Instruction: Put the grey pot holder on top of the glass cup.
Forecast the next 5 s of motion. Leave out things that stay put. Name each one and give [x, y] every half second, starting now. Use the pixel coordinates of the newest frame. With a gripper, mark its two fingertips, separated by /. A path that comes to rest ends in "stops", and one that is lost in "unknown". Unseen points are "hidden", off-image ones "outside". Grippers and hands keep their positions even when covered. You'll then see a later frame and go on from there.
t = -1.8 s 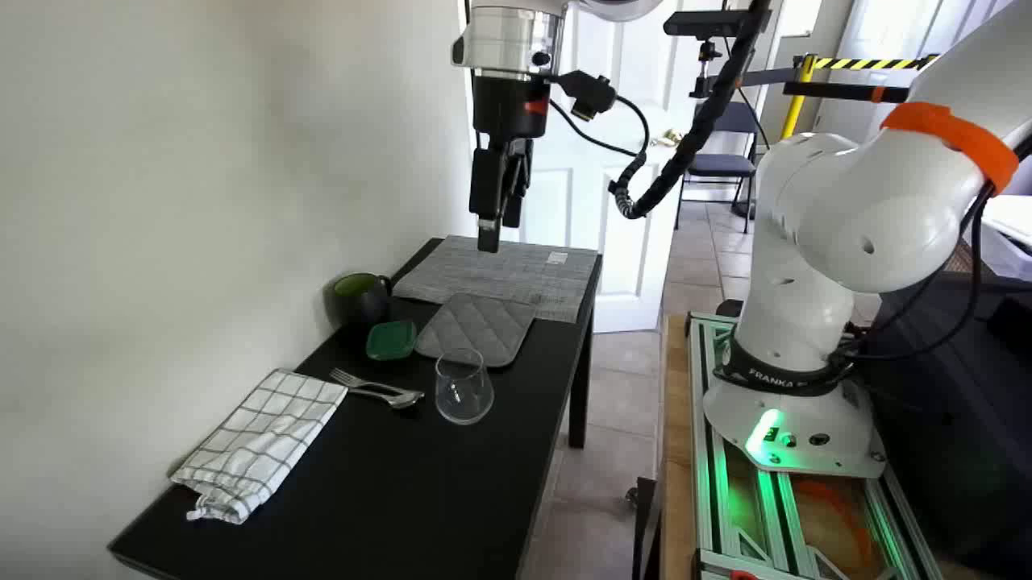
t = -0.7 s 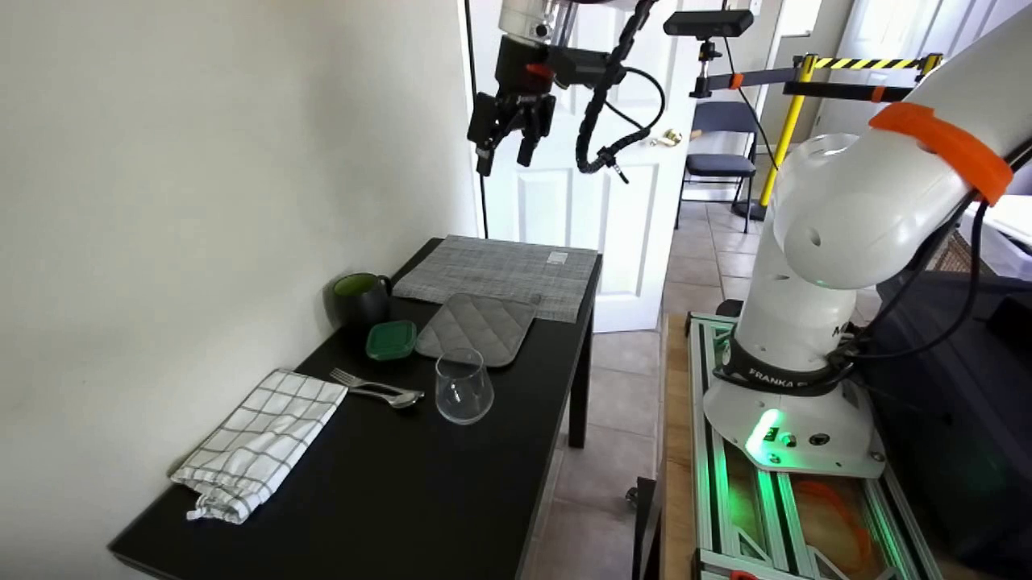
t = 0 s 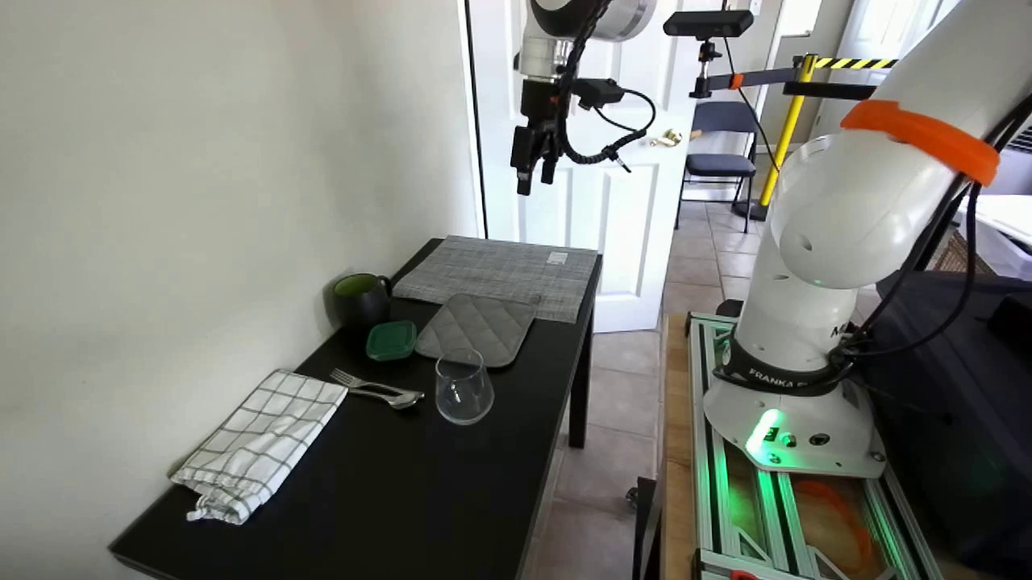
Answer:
gripper: [546, 184]/[526, 195] [549, 201]/[538, 213] [542, 202]/[530, 212] [520, 214]/[510, 219] [507, 234]/[492, 230] [507, 249]/[485, 245] [513, 261]/[493, 265] [521, 273]/[502, 280] [514, 279]/[499, 288] [506, 287]/[493, 297] [501, 294]/[488, 302]

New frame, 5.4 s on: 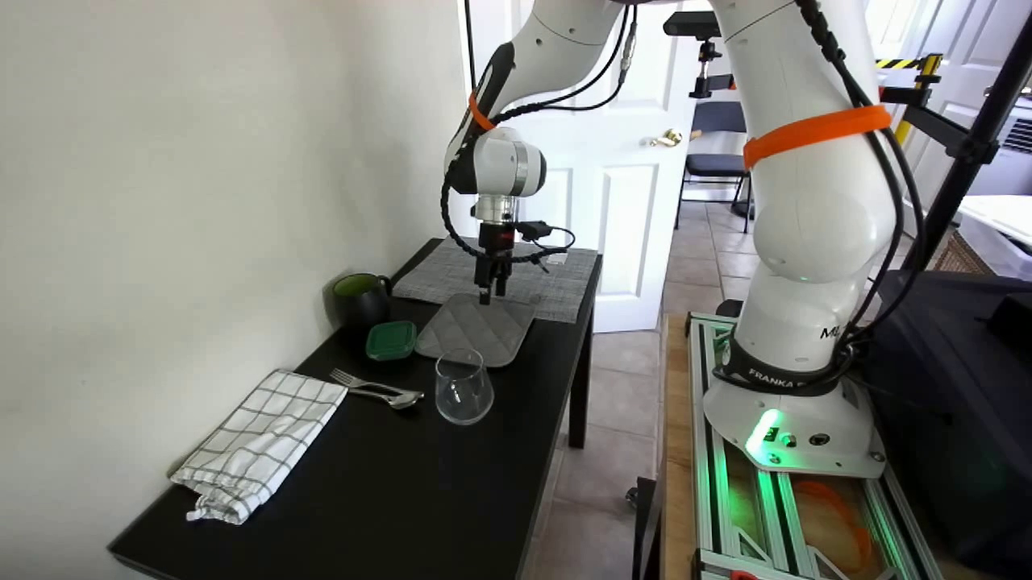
grey quilted pot holder: [476, 329] [474, 332] [469, 340] [466, 337] [467, 331] [468, 323] [476, 316] [477, 292] [462, 275] [445, 259] [429, 243]
gripper: [501, 296]/[487, 305] [500, 303]/[490, 310] [495, 308]/[492, 310] [492, 305]/[491, 305] [487, 292]/[487, 292] [491, 279]/[490, 280] [496, 266]/[495, 266] [488, 241]/[487, 241] [478, 220]/[478, 219] [464, 203]/[463, 203] [452, 183]/[451, 183]

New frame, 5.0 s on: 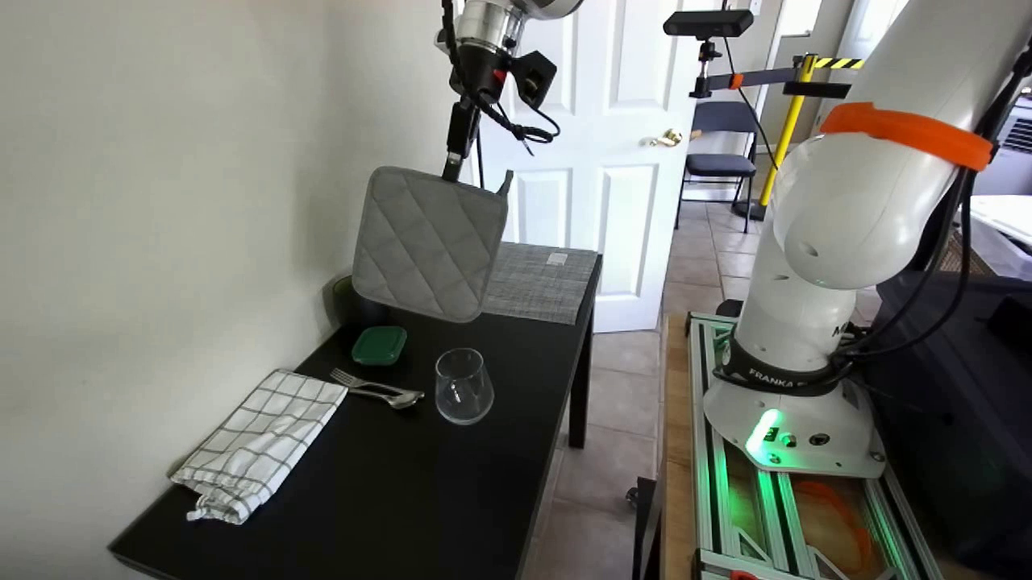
grey quilted pot holder: [429, 243] [417, 238] [405, 234] [391, 234] [404, 249] [422, 267] [443, 286] [472, 305] [485, 316] [475, 313] [464, 311]
gripper: [452, 183]/[451, 183] [436, 172]/[435, 172] [434, 172]/[434, 171] [426, 170]/[426, 170] [415, 178]/[415, 177] [447, 200]/[447, 198] [467, 216]/[467, 214] [487, 237]/[486, 235] [501, 247]/[500, 245] [497, 244]/[497, 243] [485, 248]/[485, 247]

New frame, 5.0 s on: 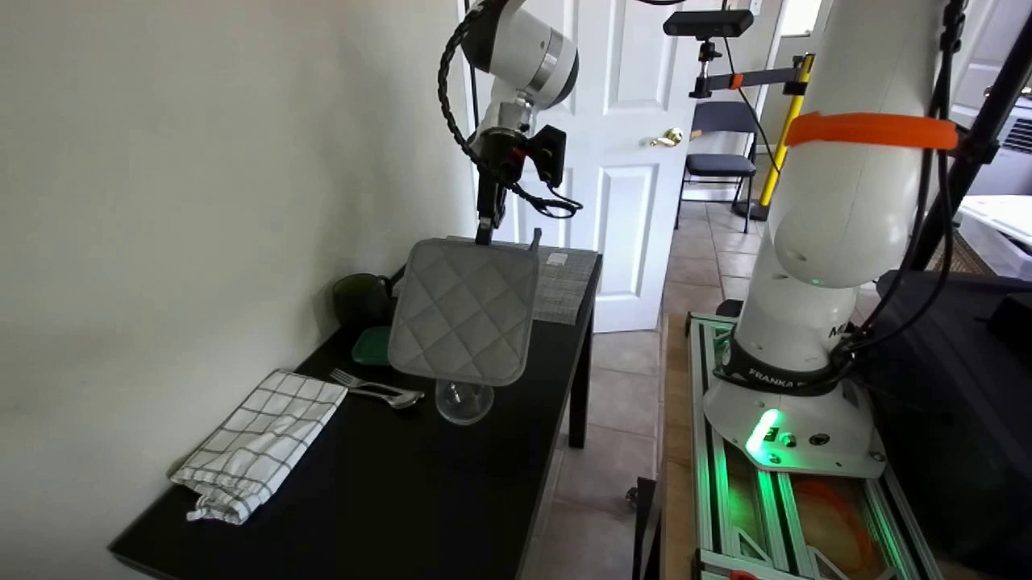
grey quilted pot holder: [464, 311] [457, 322] [451, 333] [446, 341] [448, 353] [449, 360] stops
gripper: [485, 248]/[485, 247] [481, 264]/[480, 263] [474, 274]/[473, 273] [467, 281]/[467, 280] [469, 293]/[468, 293] [471, 304]/[471, 304] [471, 304]/[465, 298] [461, 282]/[452, 273] [428, 250]/[416, 247] [426, 247]/[413, 261] [425, 250]/[416, 273]

